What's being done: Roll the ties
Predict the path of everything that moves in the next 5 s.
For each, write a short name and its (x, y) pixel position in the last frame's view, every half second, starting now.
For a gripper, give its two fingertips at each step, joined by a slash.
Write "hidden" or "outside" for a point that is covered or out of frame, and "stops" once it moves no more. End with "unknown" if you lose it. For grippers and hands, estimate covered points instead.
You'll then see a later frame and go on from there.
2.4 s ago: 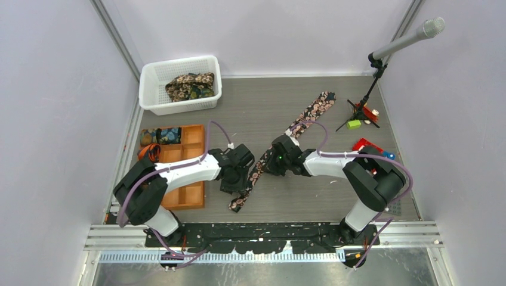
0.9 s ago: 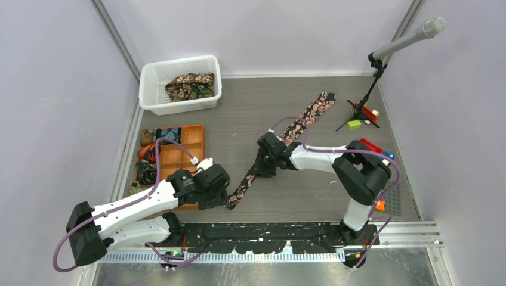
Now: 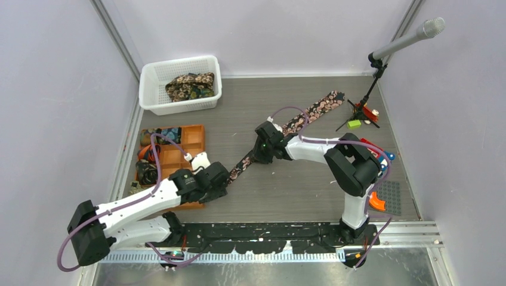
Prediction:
robot's left gripper: (211, 195)/(223, 190) (201, 194)/(212, 188) (195, 194)/(207, 188) (202, 192)/(214, 187) (212, 191)/(222, 184) (213, 187)/(221, 181) (216, 185)/(219, 183) (215, 186)/(216, 186) (213, 187)/(214, 187) stops
robot's right gripper: (251, 158)/(255, 160) (254, 153)/(259, 154) (233, 164)/(237, 164) (227, 177)/(231, 177) (230, 180)/(233, 180) (231, 180)/(234, 180) (231, 178)/(234, 178) (229, 177)/(233, 177) (216, 178)/(219, 178) (223, 186)/(226, 186) (223, 186)/(226, 186)

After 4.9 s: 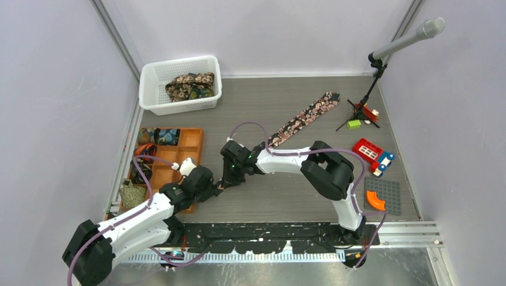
dark floral tie: (280, 137) (280, 137) (277, 140) (275, 141) (273, 143) (272, 143) stops
robot's left gripper: (212, 191)/(216, 188) (214, 190)/(215, 189) (210, 192)/(211, 191) (209, 191)/(209, 191) (209, 189)/(210, 189) (209, 187)/(210, 186) (208, 187)/(209, 187) (207, 188)/(208, 188) (208, 185)/(209, 185) (213, 183)/(214, 182) (217, 178)/(218, 178)
robot's right gripper: (223, 186)/(226, 186) (223, 186)/(226, 186) (216, 181)/(219, 181) (215, 190)/(217, 190) (215, 191)/(218, 191) (217, 190)/(220, 190) (216, 181)/(218, 181) (213, 188)/(215, 188) (211, 189)/(213, 189) (218, 186)/(220, 186) (227, 185)/(229, 185)

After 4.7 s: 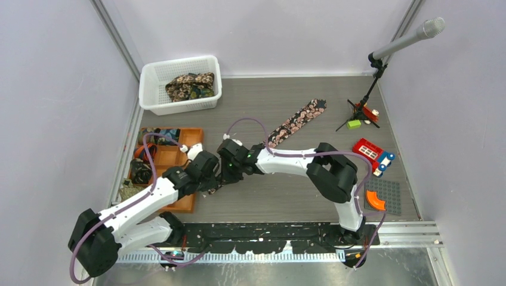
robot's left gripper: (214, 182)/(215, 182) (217, 177)/(218, 177) (217, 175)/(218, 174) (213, 173)/(222, 169) (212, 172)/(219, 169) (213, 171)/(214, 170) (204, 172)/(205, 170) (201, 180)/(204, 178) (207, 184)/(209, 183) (206, 185)/(209, 184) (203, 173)/(208, 171)
robot's right gripper: (221, 183)/(223, 183) (230, 187)/(232, 187) (230, 185)/(231, 185) (224, 183)/(228, 183) (221, 179)/(227, 179) (217, 177)/(223, 177) (215, 172)/(221, 173) (213, 172)/(217, 172) (217, 172)/(221, 172) (219, 174)/(222, 174) (219, 172)/(227, 172)

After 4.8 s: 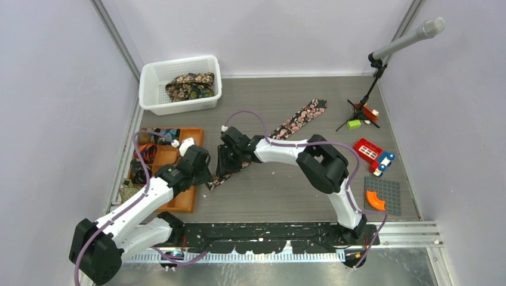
robot's left gripper: (204, 176)/(210, 174) (202, 169)/(206, 168) (205, 171)/(207, 171) (208, 174)/(210, 174) (212, 177)/(213, 177) (208, 178)/(212, 177) (196, 171)/(207, 167) (187, 175)/(209, 168) (198, 188)/(210, 182) (201, 193)/(212, 187) (203, 191)/(214, 185)
robot's right gripper: (217, 173)/(224, 173) (224, 180)/(229, 179) (221, 194)/(224, 193) (216, 187)/(219, 187) (215, 185)/(217, 185) (222, 188)/(224, 188) (226, 183)/(230, 182) (232, 178)/(236, 177) (221, 157)/(226, 157) (220, 173)/(224, 172) (221, 176)/(225, 175)

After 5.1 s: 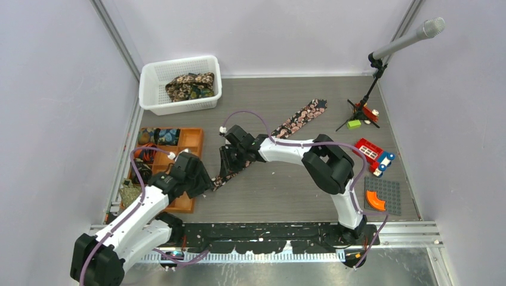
dark floral tie: (268, 144) (268, 144) (268, 144) (268, 144) (268, 145) (267, 146) (267, 148) (266, 150) (265, 150) (263, 151) (260, 152)
robot's left gripper: (203, 191)/(214, 185) (203, 189)/(213, 183) (204, 189)/(212, 182) (208, 187)/(214, 181) (213, 184)/(214, 184) (212, 188)/(213, 187) (209, 193)/(210, 192) (209, 194)/(210, 193) (208, 194)/(209, 193) (208, 192)/(209, 191) (209, 189)/(210, 188)
robot's right gripper: (221, 175)/(225, 174) (223, 176)/(227, 175) (224, 176)/(227, 176) (224, 176)/(227, 176) (224, 176)/(226, 176) (229, 178)/(234, 176) (225, 175)/(229, 175) (217, 182)/(219, 181) (215, 188)/(217, 187) (212, 191)/(214, 190) (210, 192)/(212, 191)

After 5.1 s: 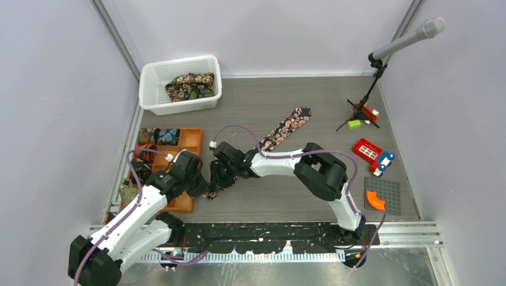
robot's left gripper: (209, 188)/(210, 188) (212, 188)/(213, 188) (215, 185)/(216, 185) (217, 182)/(220, 179) (213, 181)/(225, 173) (205, 179)/(221, 169) (206, 179)/(218, 172) (196, 177)/(213, 167) (175, 183)/(194, 170) stops
robot's right gripper: (210, 192)/(212, 191) (213, 192)/(215, 192) (221, 189)/(223, 189) (227, 188)/(230, 187) (227, 187)/(230, 186) (223, 182)/(231, 180) (220, 179)/(229, 177) (216, 176)/(226, 174) (203, 173)/(214, 169) (206, 180)/(214, 177) (208, 180)/(210, 179)

